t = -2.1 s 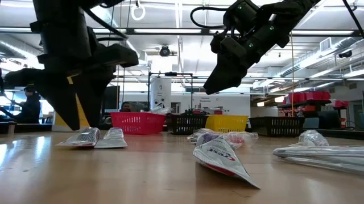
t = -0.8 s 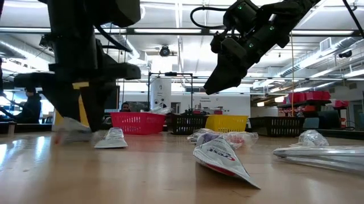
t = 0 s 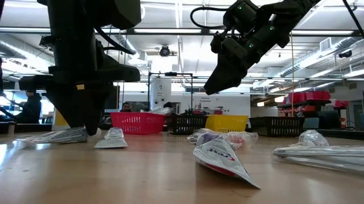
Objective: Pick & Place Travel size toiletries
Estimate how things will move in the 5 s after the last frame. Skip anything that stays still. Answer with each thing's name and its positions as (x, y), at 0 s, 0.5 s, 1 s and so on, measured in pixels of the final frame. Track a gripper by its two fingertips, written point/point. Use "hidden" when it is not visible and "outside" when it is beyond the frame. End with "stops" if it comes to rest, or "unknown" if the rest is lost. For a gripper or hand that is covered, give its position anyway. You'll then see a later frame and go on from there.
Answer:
white toothpaste tube: (60, 136) (61, 136) (61, 136) (86, 137) (111, 138) stops
white toothpaste tube: (112, 139) (112, 139) (112, 139) (109, 119) (119, 94) (183, 62) (225, 42) (232, 39) (237, 36) (237, 37) (236, 39)
robot's left gripper: (79, 135)/(90, 135) (79, 135)/(92, 135) (79, 141)/(93, 142) (82, 144)/(90, 146) (142, 90)/(148, 89) (211, 46)/(215, 43) (238, 39)/(241, 35) (244, 31)/(246, 26) (244, 28)/(247, 23) (244, 28)/(247, 23) (243, 32)/(246, 27)
robot's right gripper: (205, 87)/(208, 93) (205, 87)/(207, 93) (205, 87)/(207, 93) (206, 88)/(207, 92) (231, 58)/(228, 63) (273, 20)/(263, 31) (255, 46)/(249, 56) (242, 34)/(236, 48) (233, 32)/(227, 46) (231, 33)/(228, 41) (231, 36)/(228, 42)

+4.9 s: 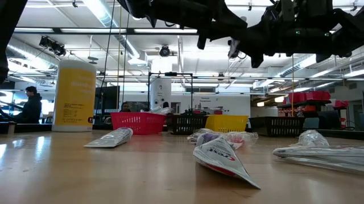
white toothpaste tube: (237, 39) (236, 47) (248, 69) (267, 95) (274, 113) hidden hidden hidden hidden hidden hidden
robot's left gripper: (243, 31)/(246, 26) (241, 36)/(245, 30) (222, 56)/(230, 51) (216, 63)/(223, 61) (207, 75)/(214, 73) (175, 95)/(182, 95) (150, 98)/(158, 99) (135, 76)/(143, 76) (141, 82)/(151, 81) (132, 54)/(141, 53) (131, 55)/(140, 54)
robot's right gripper: (231, 35)/(228, 42) (230, 41)/(228, 46) (239, 76)/(240, 80) (265, 101)/(268, 102) (271, 120)/(275, 120) (265, 118)/(273, 118) (249, 98)/(252, 101) (247, 85)/(245, 93) (236, 90)/(238, 100) (212, 122)/(219, 127) (218, 139)/(223, 140)

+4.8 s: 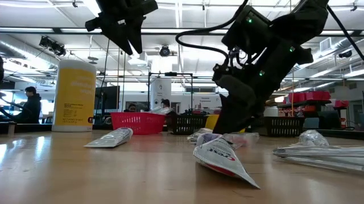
pink toothbrush in clear wrapper: (229, 139) (230, 136) (227, 92) (225, 57) (221, 59) (216, 58) (210, 62) (175, 75) (147, 71) (142, 79) (145, 104)
robot's left gripper: (131, 55)/(140, 54) (132, 52)/(140, 51) (144, 52)/(149, 50) (187, 25)/(189, 23) (198, 48)/(196, 48) (197, 54)/(196, 54) (195, 56)/(195, 56) (155, 77)/(156, 77) (135, 63)/(137, 64) (135, 79)/(136, 79) (141, 105)/(143, 105)
robot's right gripper: (214, 137)/(221, 138) (219, 139)/(220, 140) (210, 78)/(211, 80) (219, 57)/(218, 59) (213, 57)/(212, 59) (208, 55)/(208, 58) (208, 54)/(208, 58) (218, 73)/(219, 79) (220, 75)/(221, 81) (220, 75)/(221, 81) (218, 73)/(219, 79)

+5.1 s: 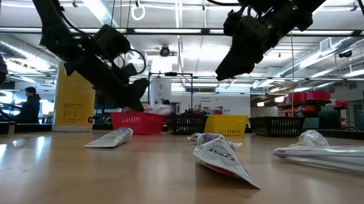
dark toiletry in clear wrapper: (213, 141) (213, 141) (213, 141) (213, 141) (213, 141) (213, 141) (213, 141) (210, 140) (205, 140) (199, 139) (185, 88)
robot's left gripper: (142, 110)/(144, 110) (139, 119)/(143, 118) (146, 97)/(153, 96) (159, 66)/(164, 62) (167, 51)/(168, 43) (197, 63)/(196, 54) (209, 98)/(205, 90) (210, 141)/(205, 141) (203, 150)/(201, 152) (202, 142)/(202, 142) (193, 91)/(195, 90)
robot's right gripper: (218, 73)/(218, 79) (218, 73)/(219, 79) (218, 73)/(219, 79) (224, 77)/(224, 84) (229, 78)/(230, 86) (243, 85)/(243, 93) (253, 90)/(253, 97) (253, 91)/(253, 97) (254, 91)/(254, 98) (269, 103)/(269, 107) (270, 105)/(270, 107)

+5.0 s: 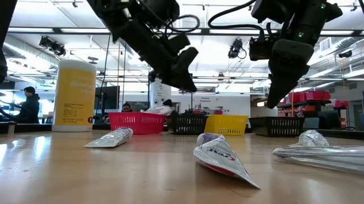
dark toiletry in clear wrapper: (185, 88) (177, 99) (181, 112) (183, 119) hidden hidden hidden hidden hidden hidden hidden
robot's left gripper: (193, 91)/(195, 90) (182, 99)/(185, 99) (186, 118)/(188, 119) (183, 119)/(188, 120) (188, 91)/(193, 91) (167, 60)/(171, 57) (157, 86)/(159, 81) (160, 78)/(161, 71) (160, 73)/(161, 64) (170, 59)/(171, 48) (172, 55)/(174, 44)
robot's right gripper: (270, 105)/(270, 107) (268, 104)/(268, 106) (264, 102)/(265, 105) (263, 102)/(264, 105) (267, 100)/(267, 105) (274, 99)/(272, 104) (255, 84)/(252, 91) (243, 57)/(228, 65) (248, 63)/(217, 76) (247, 82)/(202, 89) (249, 143)/(198, 138)

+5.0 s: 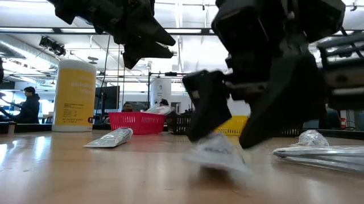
Crest toothpaste tube: (217, 156) (207, 154) (191, 149) (201, 118) (222, 109) (250, 114) (279, 119) hidden hidden hidden hidden
robot's left gripper: (172, 55)/(174, 44) (173, 54)/(175, 42) (172, 52)/(173, 39) (168, 47)/(169, 33) (169, 47)/(169, 33) (170, 49)/(171, 37) (171, 50)/(172, 39) stops
robot's right gripper: (249, 143)/(198, 138) (246, 170)/(205, 162) (237, 169)/(214, 165) (227, 155)/(211, 153) (243, 86)/(238, 86) (266, 99)/(268, 98) (274, 120)/(278, 120) (271, 123)/(277, 122) (269, 112)/(274, 111) (288, 102)/(280, 106) (318, 115)/(296, 116)

